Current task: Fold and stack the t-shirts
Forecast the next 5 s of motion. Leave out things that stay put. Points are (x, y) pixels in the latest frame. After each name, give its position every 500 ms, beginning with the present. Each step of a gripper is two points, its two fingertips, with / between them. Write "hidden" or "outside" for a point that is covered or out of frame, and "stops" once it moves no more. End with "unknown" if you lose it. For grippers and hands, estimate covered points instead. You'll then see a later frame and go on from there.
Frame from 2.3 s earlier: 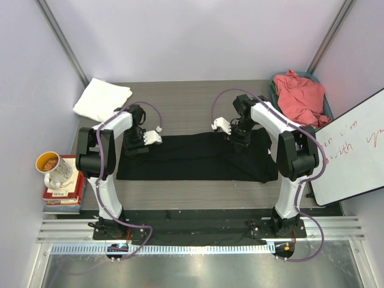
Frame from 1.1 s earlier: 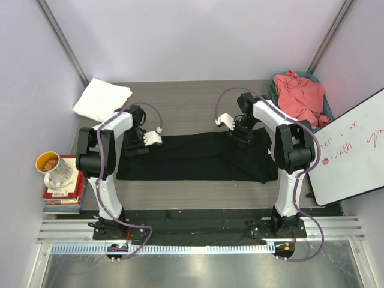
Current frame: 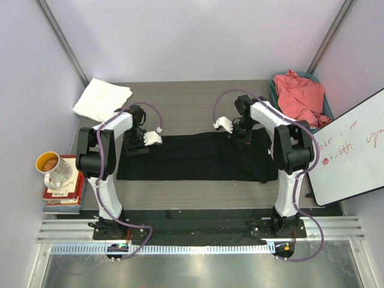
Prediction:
black t-shirt: (200, 157) (200, 157) (201, 157) (201, 158) (201, 158) (201, 158) (201, 157) (201, 156) (200, 156) (200, 150) (198, 134)
robot's left gripper: (130, 148)/(131, 159) (130, 148)/(131, 159) (130, 149)/(131, 160) (130, 150)/(131, 161) (129, 140)/(130, 152) (129, 133)/(130, 145) (129, 137)/(130, 148) (127, 143)/(127, 143) (125, 132)/(125, 141) (122, 132)/(122, 141) (123, 129)/(122, 140)
robot's right gripper: (239, 150)/(239, 150) (234, 160)/(234, 160) (228, 173)/(228, 173) (231, 182)/(226, 166) (249, 139)/(249, 139) (249, 143)/(249, 143) (249, 145)/(249, 145) (249, 145)/(249, 145) (250, 146)/(250, 146) (250, 138)/(250, 138) (241, 108)/(241, 108)

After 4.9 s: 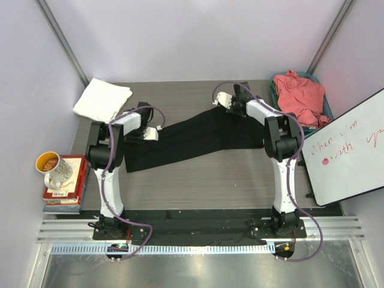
black t-shirt: (198, 136) (197, 128) (196, 132) (196, 132) (196, 132) (196, 132) (209, 148) (213, 153) (212, 153) (211, 151) (205, 146)
robot's left gripper: (123, 131)/(122, 141) (119, 123)/(121, 133) (125, 138)/(126, 147) (104, 106)/(115, 123) (105, 111)/(115, 128) (106, 110)/(117, 127) (108, 109)/(119, 125) (131, 115)/(139, 131) (144, 118)/(151, 135) (130, 117)/(139, 134) (123, 116)/(133, 132)
robot's right gripper: (242, 112)/(242, 112) (240, 102)/(240, 102) (234, 97)/(234, 97) (231, 100)/(231, 100) (193, 121)/(193, 121) (182, 138)/(182, 138) (204, 161)/(204, 161) (204, 136)/(205, 133) (228, 107)/(228, 107) (220, 101)/(220, 101) (203, 96)/(203, 96)

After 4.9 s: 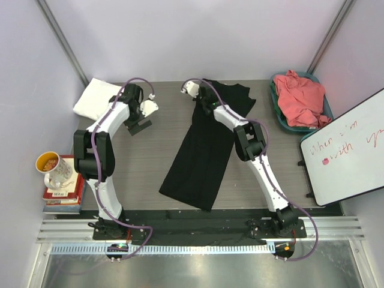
black t-shirt: (205, 145) (200, 149) (200, 149) (200, 149) (200, 149) (200, 149) (196, 154) (194, 156) (194, 156) (194, 156) (194, 152)
robot's left gripper: (123, 116)/(133, 132) (123, 116)/(134, 132) (138, 122)/(145, 138) (169, 142)/(166, 157) (180, 148)/(180, 148) (181, 155)/(181, 155) (171, 173)/(171, 173) (174, 172)/(174, 172) (163, 148)/(163, 148) (171, 129)/(171, 129) (171, 124)/(171, 124)
robot's right gripper: (204, 95)/(204, 95) (190, 98)/(191, 96) (218, 76)/(218, 76) (221, 139)/(221, 139) (226, 133)/(226, 133) (229, 123)/(229, 123) (228, 118)/(228, 118) (229, 120)/(229, 120) (226, 117)/(226, 117) (213, 116)/(213, 116) (209, 110)/(209, 110)

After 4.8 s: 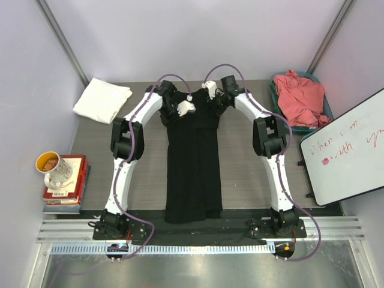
black t-shirt: (194, 156) (193, 148) (193, 139) stops
robot's left gripper: (172, 129)/(172, 129) (170, 116)/(170, 116) (169, 108)/(169, 109) (151, 85)/(163, 102) (160, 140)/(160, 161) (166, 173)/(158, 191) (173, 182)/(163, 198) (173, 186)/(165, 198) (168, 196)/(165, 199) (168, 200)/(168, 200) (174, 192)/(166, 203)
robot's right gripper: (209, 115)/(209, 115) (209, 102)/(209, 102) (214, 93)/(214, 93) (221, 88)/(236, 74) (237, 157)/(237, 137) (234, 191)/(225, 175) (223, 192)/(214, 178) (217, 193)/(208, 180) (217, 193)/(217, 192) (219, 194)/(219, 194) (220, 197)/(219, 194)

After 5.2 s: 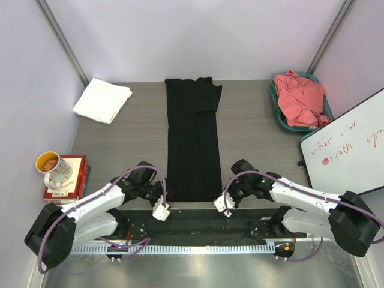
black t-shirt: (194, 140) (194, 140) (192, 135) (191, 132) (191, 127) (191, 123) (191, 120) stops
robot's left gripper: (176, 190)/(169, 201) (173, 194)/(173, 195) (176, 178)/(176, 178) (171, 178)/(171, 178) (175, 160)/(175, 160) (173, 143)/(173, 143) (175, 131)/(175, 131) (173, 124)/(173, 124) (170, 105)/(174, 123) (163, 93)/(170, 109) (167, 114)/(167, 114)
robot's right gripper: (220, 197)/(219, 195) (218, 196)/(218, 196) (210, 181)/(210, 181) (214, 172)/(214, 172) (215, 158)/(215, 158) (212, 139)/(212, 139) (210, 125)/(210, 125) (210, 119)/(210, 119) (212, 118)/(216, 102) (219, 112)/(225, 99) (204, 107)/(204, 107)

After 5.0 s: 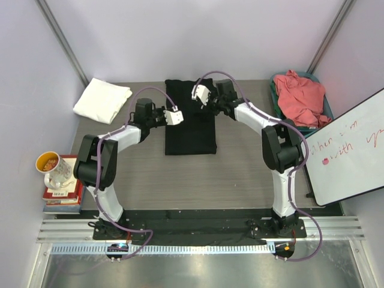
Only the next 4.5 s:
robot's left gripper: (167, 113)/(167, 113) (161, 123)/(161, 123) (160, 122)/(160, 122) (160, 122)/(160, 122) (160, 122)/(160, 122) (166, 124)/(167, 144) (175, 141)/(172, 160) (176, 140)/(174, 152) (175, 148)/(175, 148) (175, 148)/(175, 148)
robot's right gripper: (206, 108)/(206, 108) (192, 121)/(192, 121) (191, 128)/(191, 128) (189, 121)/(189, 121) (191, 115)/(192, 113) (208, 126)/(211, 107) (218, 160)/(215, 142) (209, 152)/(207, 138) (207, 147)/(207, 147) (211, 151)/(211, 151)

